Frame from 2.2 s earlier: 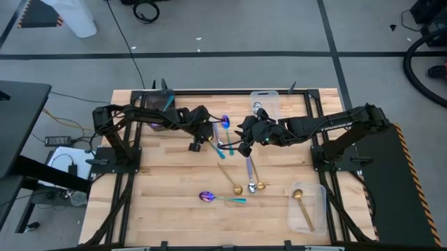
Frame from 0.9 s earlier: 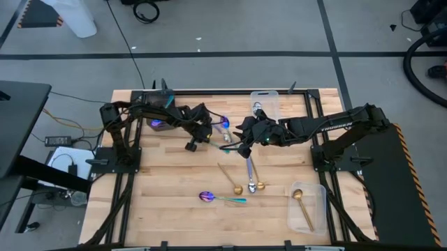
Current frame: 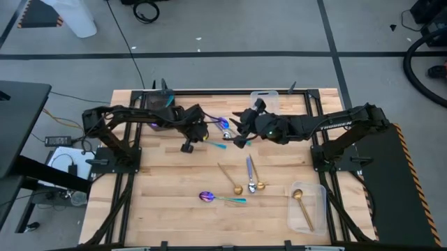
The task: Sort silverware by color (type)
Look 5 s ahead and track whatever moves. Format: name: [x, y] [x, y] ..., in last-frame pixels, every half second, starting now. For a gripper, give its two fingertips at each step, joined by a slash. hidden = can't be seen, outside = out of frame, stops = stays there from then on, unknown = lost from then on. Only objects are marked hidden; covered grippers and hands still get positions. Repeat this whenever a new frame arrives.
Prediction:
iridescent spoon with teal handle: [207, 142] [206, 125] [193, 103] [181, 88] [172, 95] [168, 102] [164, 108] [162, 111] [161, 113] stops
robot's left gripper: [203, 141]/[202, 141] [203, 125]/[203, 126] [192, 98]/[192, 99] [180, 92]/[181, 92] [171, 96]/[172, 96] [163, 104]/[163, 104] [161, 110]/[162, 110] [160, 111]/[161, 111] [159, 114]/[160, 115] [156, 115]/[161, 117] [162, 109]/[168, 112]
robot's right gripper: [230, 119]/[233, 113] [237, 104]/[241, 99] [236, 104]/[241, 100] [236, 107]/[240, 102] [232, 112]/[236, 107] [232, 116]/[235, 111] [232, 118]/[235, 113] stops

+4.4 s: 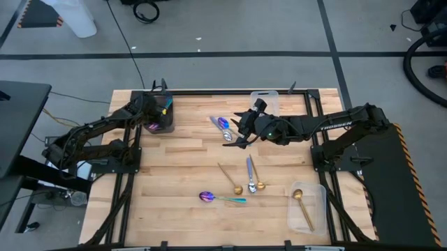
robot's left gripper: [157, 116]/[160, 117] [161, 110]/[166, 112] [177, 110]/[181, 115] [193, 130]/[195, 136] [198, 147]/[199, 154] [205, 148]/[206, 154] [204, 143]/[206, 149] [204, 143]/[205, 150] [200, 150]/[200, 157] [197, 153]/[197, 160] [196, 153]/[196, 160]
robot's right gripper: [231, 119]/[234, 114] [231, 120]/[234, 114] [232, 125]/[234, 120] [237, 139]/[239, 134] [240, 147]/[242, 142] [240, 149]/[242, 144] [246, 165]/[249, 162] [246, 174]/[249, 171] [248, 178]/[253, 175] [245, 180]/[251, 178] [244, 179]/[251, 177]

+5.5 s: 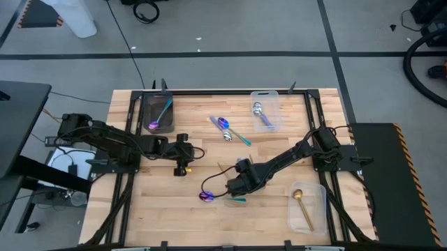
silver spoon with lavender handle: hidden hidden [244, 165] [246, 150] [249, 136] [251, 121] [233, 121] [222, 123] [216, 128] [209, 132] [207, 135]
robot's left gripper: [194, 153]/[194, 160] [196, 154]/[195, 161] [196, 154]/[196, 161] [199, 150]/[199, 156] [199, 142]/[199, 149] [201, 131]/[202, 138] [206, 129]/[207, 136] [210, 131]/[210, 138] [213, 136]/[212, 144] [213, 133]/[213, 140] [213, 137]/[213, 137]
robot's right gripper: [247, 180]/[247, 180] [247, 177]/[248, 177] [247, 170]/[247, 169] [246, 164]/[246, 164] [249, 141]/[249, 141] [254, 127]/[254, 127] [243, 125]/[243, 125] [215, 127]/[216, 127] [209, 132]/[209, 131] [205, 134]/[206, 133] [204, 138]/[204, 138]

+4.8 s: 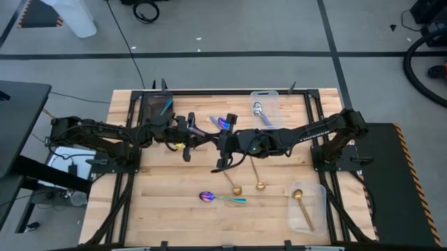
silver spoon with lavender handle: [207, 134] [207, 136] [199, 127] [204, 128] [210, 129] [219, 131] hidden hidden hidden hidden hidden
robot's left gripper: [213, 135]/[213, 138] [213, 135]/[213, 135] [208, 131]/[208, 132] [207, 127]/[207, 127] [208, 128]/[208, 128] [208, 127]/[208, 130] [205, 125]/[206, 133] [207, 134]/[207, 142] [206, 142]/[206, 150] stops
robot's right gripper: [205, 136]/[205, 136] [206, 137]/[207, 133] [217, 139]/[221, 131] [214, 136]/[218, 125] [210, 134]/[213, 125] [211, 132]/[212, 130] [230, 126]/[231, 124] [245, 114]/[246, 112] [255, 106]/[255, 104] [259, 105]/[259, 103] [260, 106]/[260, 104]

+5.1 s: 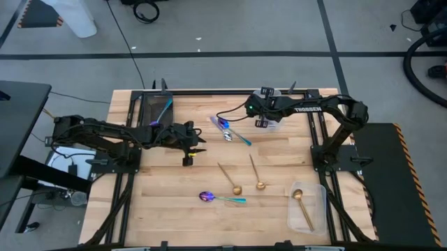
robot's left gripper: [206, 142]/[206, 150] [206, 142]/[206, 150] [206, 142]/[206, 150] [204, 143]/[204, 151] [200, 148]/[200, 155] [198, 148]/[199, 156] [199, 151]/[199, 158] [197, 151]/[197, 159] [190, 153]/[190, 160] [188, 157]/[187, 165] [185, 157]/[184, 165]
robot's right gripper: [260, 107]/[260, 105] [258, 110]/[260, 104] [261, 112]/[263, 106] [258, 117]/[261, 111] [243, 123]/[247, 118] [229, 133]/[233, 128] [225, 135]/[228, 130] [233, 132]/[236, 128] [231, 139]/[234, 135] [243, 162]/[247, 158] [252, 172]/[256, 169]

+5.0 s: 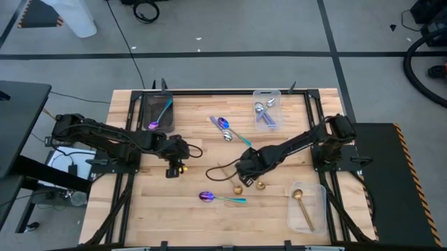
gold spoon: [257, 174] [259, 174] [261, 173] [260, 172] [259, 169] [257, 167] [249, 158] [242, 149] [234, 140] [232, 140] [231, 137]
robot's left gripper: [185, 157]/[184, 165] [183, 158]/[183, 166] [184, 163]/[184, 170] [200, 163]/[198, 171] [211, 161]/[209, 171] [217, 168]/[215, 177] [224, 165]/[223, 173] [225, 157]/[225, 165] [225, 156]/[226, 162] [226, 155]/[226, 155] [227, 151]/[227, 152]
robot's right gripper: [252, 172]/[256, 169] [256, 180]/[260, 177] [258, 179]/[258, 178] [258, 179]/[258, 179] [252, 183]/[252, 183] [252, 184]/[252, 183] [251, 164]/[251, 164] [243, 146]/[243, 146] [235, 139]/[235, 139] [233, 139]/[232, 139] [230, 144]/[225, 141]

